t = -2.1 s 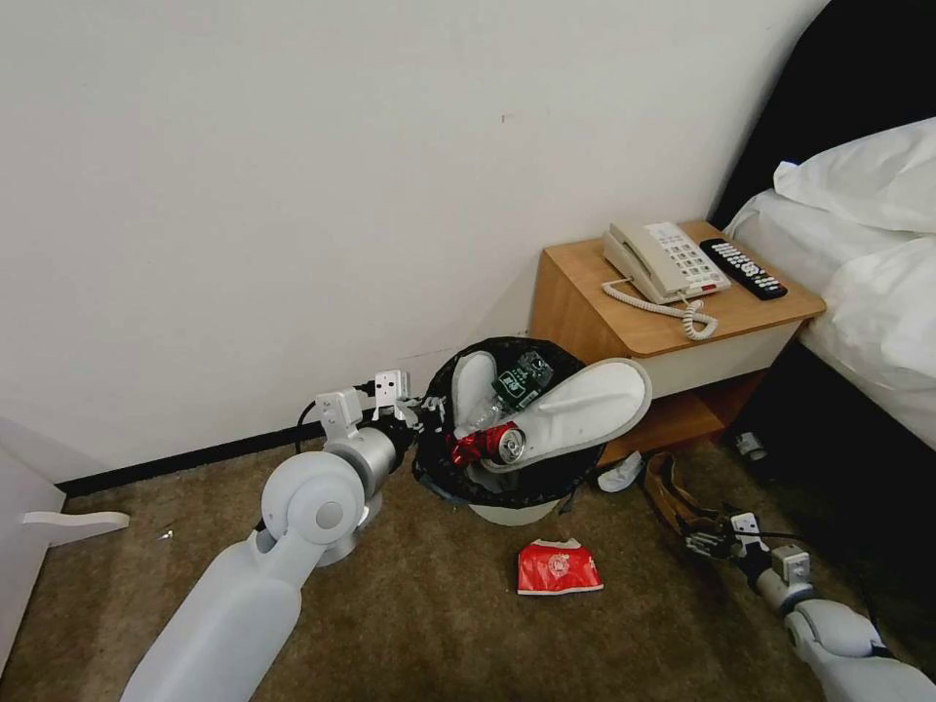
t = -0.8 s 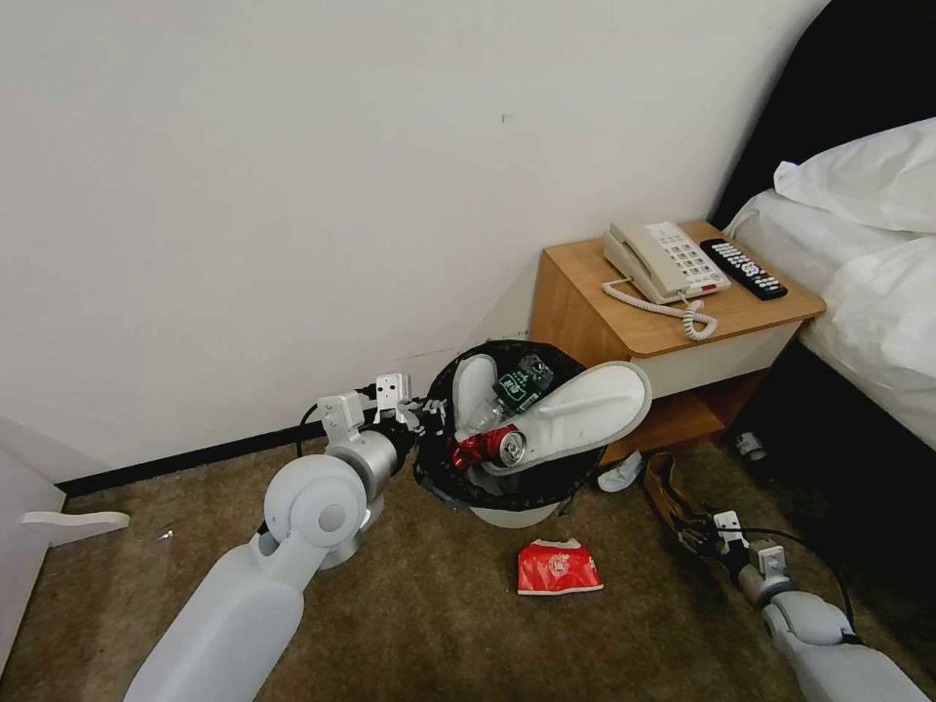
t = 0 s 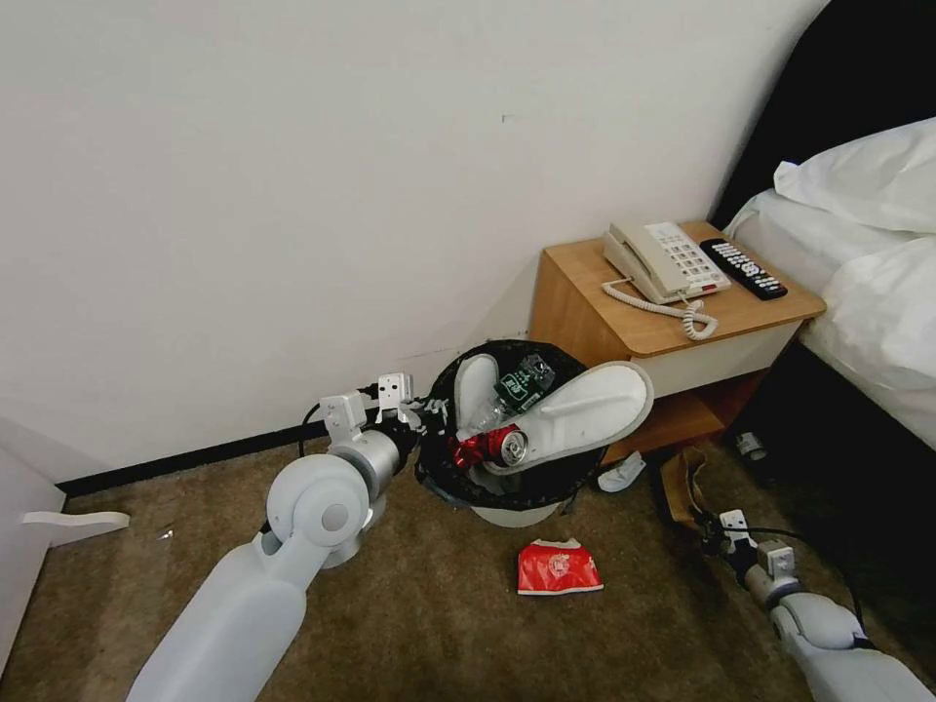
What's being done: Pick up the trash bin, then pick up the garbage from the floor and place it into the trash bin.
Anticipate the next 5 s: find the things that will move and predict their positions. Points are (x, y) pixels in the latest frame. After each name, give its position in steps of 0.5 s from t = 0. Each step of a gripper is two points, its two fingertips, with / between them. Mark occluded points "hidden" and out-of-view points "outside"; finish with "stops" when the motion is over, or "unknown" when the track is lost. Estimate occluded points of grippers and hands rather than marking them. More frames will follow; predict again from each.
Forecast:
brown paper bag: (684, 490) (696, 486) (724, 469) (700, 442) (676, 414) (661, 408) (647, 408) (641, 421) (640, 424) (627, 409) (619, 391)
white slipper: (569, 418) (569, 418) (569, 423) (567, 424) (565, 425) (561, 424) (557, 422) (555, 419) (553, 421) (545, 433) (546, 443)
crushed red soda can: (491, 448) (491, 449) (490, 453) (488, 454) (486, 455) (482, 453) (478, 451) (475, 448) (475, 449) (473, 455) (475, 464)
clear plastic bottle with green label: (513, 393) (515, 393) (512, 399) (510, 401) (508, 402) (504, 400) (500, 397) (497, 393) (496, 393) (491, 398) (489, 414)
robot's left gripper: (447, 396)/(449, 396) (446, 397)/(448, 397) (444, 402)/(447, 402) (441, 400)/(443, 400) (441, 404)/(443, 403) (441, 405)/(443, 404) (434, 404)/(436, 403) stops
robot's right gripper: (697, 508)/(697, 508) (709, 506)/(708, 506) (745, 499)/(745, 499) (729, 473)/(729, 473) (696, 440)/(696, 440) (676, 426)/(675, 426) (667, 431)/(666, 431) (677, 458)/(676, 459) (680, 463)/(680, 463) (662, 446)/(662, 446) (664, 425)/(664, 425)

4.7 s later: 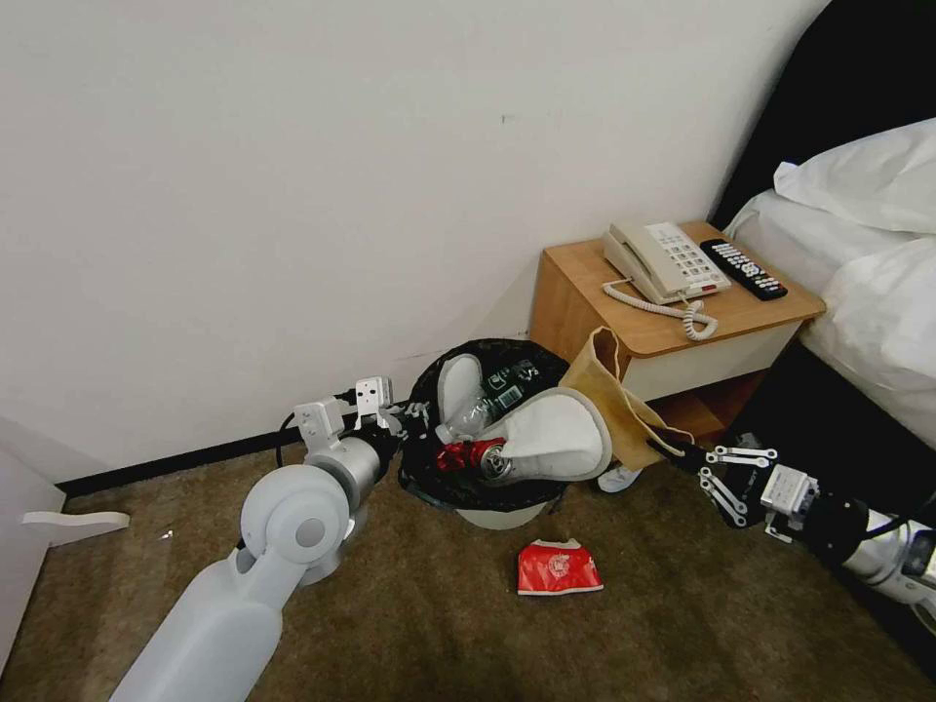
trash bin with black liner: (494, 434) (498, 440) (506, 456) (509, 462) (513, 463) (517, 460) (519, 458) stops
brown paper bag: (617, 404) (620, 383) (618, 358) (598, 319) (579, 314) (564, 339) (563, 357) (561, 368) (557, 392) (552, 419) (548, 432)
white slipper: (546, 440) (546, 445) (550, 464) (546, 473) (547, 475) (546, 483) stops
white slipper: (461, 402) (464, 408) (473, 424) (475, 431) (478, 432) (483, 431) stops
crushed red soda can: (474, 458) (476, 469) (483, 490) stops
clear plastic bottle with green label: (490, 401) (489, 423) (494, 446) (504, 457) (508, 461) (511, 464) (513, 464) (515, 462) (515, 462) (515, 462) hidden
robot's left gripper: (427, 399)/(429, 399) (428, 402)/(430, 401) (441, 421)/(443, 421) (441, 423)/(443, 423) (444, 424)/(446, 424) (449, 422)/(451, 421) stops
robot's right gripper: (659, 441)/(659, 441) (665, 420)/(665, 421) (666, 405)/(666, 405) (650, 359)/(650, 359) (633, 349)/(632, 350) (617, 376)/(617, 376) (615, 390)/(614, 390) (611, 398)/(611, 399) (611, 391)/(606, 405) (621, 362)/(599, 418) (640, 338)/(603, 419)

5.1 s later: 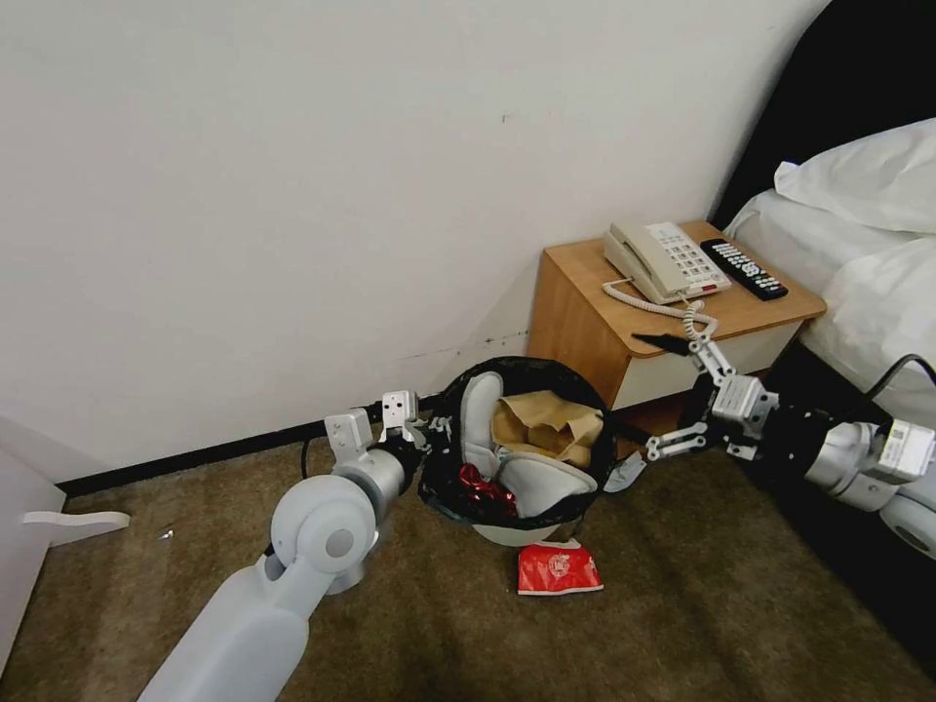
trash bin with black liner: (518, 450) (507, 445) (501, 441) (498, 436) (496, 432) (494, 429) (496, 430) (495, 431) stops
brown paper bag: (547, 430) (538, 424) (532, 419) (529, 416) (526, 410) (524, 405) (525, 408) (524, 409) stops
white slipper: (544, 484) (534, 479) (528, 475) (526, 471) (523, 466) (521, 461) (522, 463) (521, 464) (520, 464) stops
white slipper: (481, 423) (471, 417) (465, 413) (462, 410) (459, 406) (456, 402) (458, 403) (457, 405) stops
crushed red soda can: (488, 490) (478, 485) (472, 481) (469, 477) (467, 473) (465, 469) (466, 471) stops
robot's left gripper: (448, 413)/(450, 412) (435, 407)/(438, 407) (430, 403)/(432, 402) stops
robot's right gripper: (647, 330)/(607, 409) (750, 288)/(675, 331) (735, 328)/(666, 371) (719, 382)/(659, 426) (723, 431)/(669, 473) (713, 475)/(667, 516) (704, 515)/(661, 553) (662, 516)/(621, 550) (640, 532)/(601, 567) (621, 539)/(583, 573) (610, 538)/(573, 569)

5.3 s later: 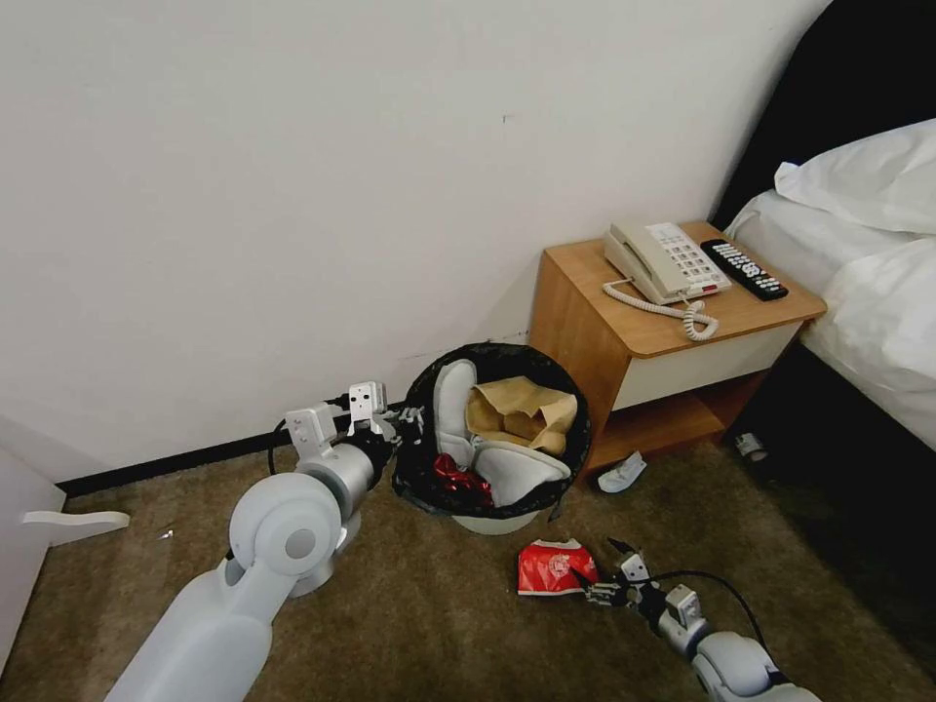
red and white paper bag: (559, 567) (556, 567) (549, 564) (543, 560) (537, 556) (571, 523) (612, 516) (630, 510) (613, 479) (603, 418) (601, 348)
robot's right gripper: (613, 541)/(575, 569) (591, 545)/(555, 573) (572, 553)/(545, 575) (567, 557)/(559, 564) (564, 553)/(564, 553) (596, 516)/(596, 516) (651, 518)/(651, 518) (668, 516)/(668, 517) (649, 474)/(649, 475) (673, 381)/(673, 382) (690, 325)/(689, 326)

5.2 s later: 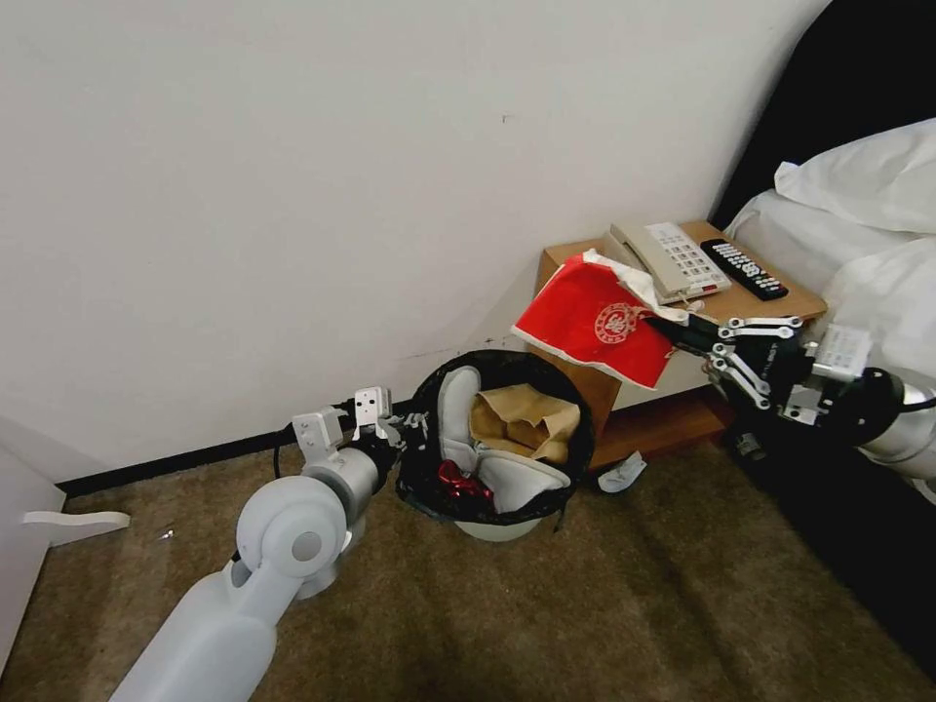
trash bin with black liner: (494, 445) (510, 454) (530, 464) (544, 471) (544, 469) (542, 466) (543, 467) (522, 448) (511, 438) (507, 434) (506, 431)
brown paper bag: (524, 424) (542, 436) (561, 452) (574, 463) (571, 461) (570, 456) (570, 455) (551, 434) (541, 424) stops
red and white paper bag: (600, 320) (575, 362) (566, 393) (568, 412) (568, 429) (534, 445) (521, 453) (501, 437) (490, 428) (486, 425) (484, 423)
white slipper: (521, 480) (537, 491) (554, 505) (566, 516) (564, 514) (562, 513) (563, 513) (543, 493) (533, 484) (529, 482) (528, 478)
white slipper: (459, 418) (476, 426) (495, 437) (507, 443) (506, 440) (505, 437) (505, 437) (484, 420) (473, 410) (468, 407) (467, 404)
crushed red soda can: (467, 484) (480, 492) (497, 500) (506, 506) (506, 506) (505, 507) (506, 509) (489, 494) (481, 487) stops
robot's left gripper: (427, 409)/(430, 409) (444, 414)/(446, 414) (468, 422)/(470, 422) (477, 426)/(479, 426) (475, 422)/(478, 422) (474, 419)/(476, 419) (473, 422)/(475, 422) (451, 409)/(453, 409) (439, 400)/(442, 400) stops
robot's right gripper: (658, 319)/(657, 319) (629, 352)/(629, 353) (612, 386)/(612, 386) (614, 405)/(614, 405) (616, 409)/(615, 413) (619, 386)/(606, 432) (627, 360)/(604, 443) (651, 313)/(615, 396) (675, 335)/(633, 406) (679, 382)/(637, 442) (679, 434)/(641, 486)

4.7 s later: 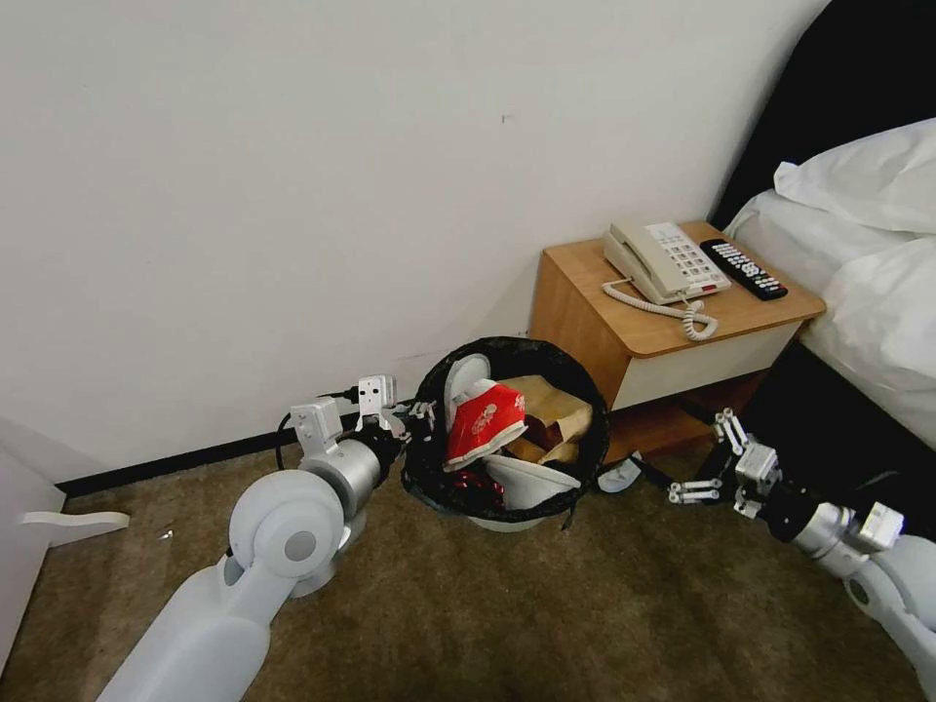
robot's right gripper: (677, 399)/(637, 456) (680, 452)/(643, 500) (680, 477)/(642, 517) (687, 488)/(646, 521) (706, 500)/(658, 517) (695, 509)/(647, 517) (689, 513)/(641, 516) (674, 502)/(628, 502) (668, 506)/(622, 506) (662, 500)/(617, 500) (652, 496)/(607, 496)

